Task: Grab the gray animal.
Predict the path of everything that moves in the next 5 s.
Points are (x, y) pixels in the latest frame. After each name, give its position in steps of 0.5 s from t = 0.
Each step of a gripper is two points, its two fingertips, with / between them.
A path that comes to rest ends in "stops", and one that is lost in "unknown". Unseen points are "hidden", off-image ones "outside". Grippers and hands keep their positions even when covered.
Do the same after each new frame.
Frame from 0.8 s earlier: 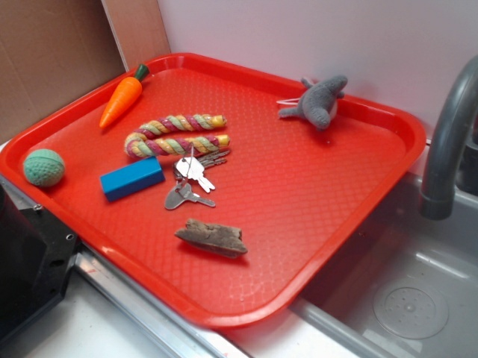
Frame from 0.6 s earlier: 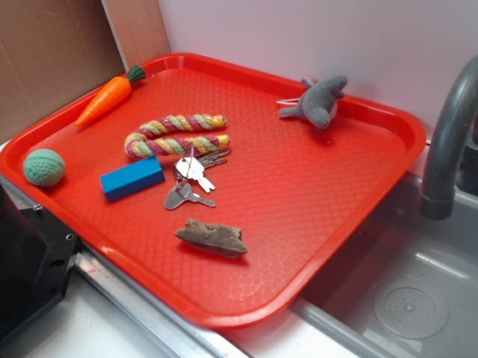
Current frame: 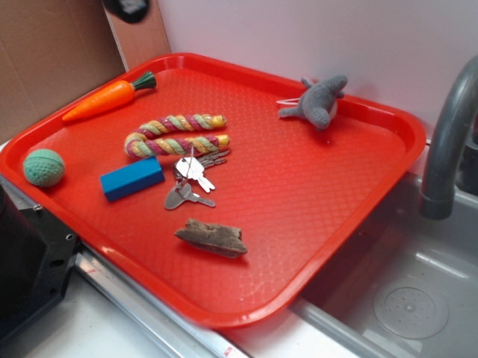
gray plush animal: (317, 101) (317, 101) (317, 101) (317, 101) (317, 101) (317, 101) (317, 101) (304, 109) (306, 101) (308, 96) (308, 96)
robot's right gripper: outside/(142, 14) (238, 13)/(252, 50) (283, 54)/(290, 94) (288, 62)/(294, 101) (301, 69)/(315, 108) (310, 84)/(339, 114) (306, 89)/(335, 116) (283, 116)/(310, 131) (259, 80)/(270, 87) (276, 70)/(292, 80) (293, 73)/(333, 92)

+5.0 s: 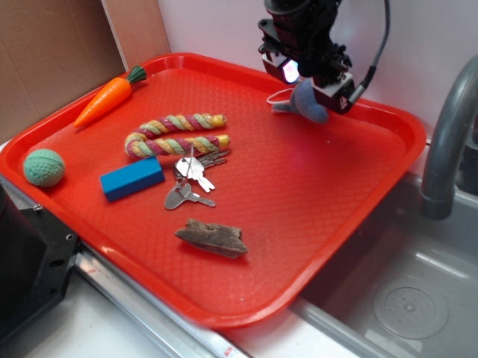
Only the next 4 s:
gray plush animal: (308, 96) (307, 96) (300, 97) (300, 97) (299, 99) (305, 96) (311, 95) (293, 90) (258, 81)
green dimpled ball: (44, 168) (44, 168) (44, 168) (44, 168) (44, 168) (44, 168) (50, 154) (75, 151) (92, 148)
robot's right gripper: (293, 73)/(333, 92) (284, 89)/(326, 110) (265, 113)/(302, 131) (263, 97)/(292, 119) (266, 87)/(304, 112) (301, 83)/(341, 107) (304, 84)/(338, 104) (294, 80)/(315, 94) (270, 73)/(288, 83)

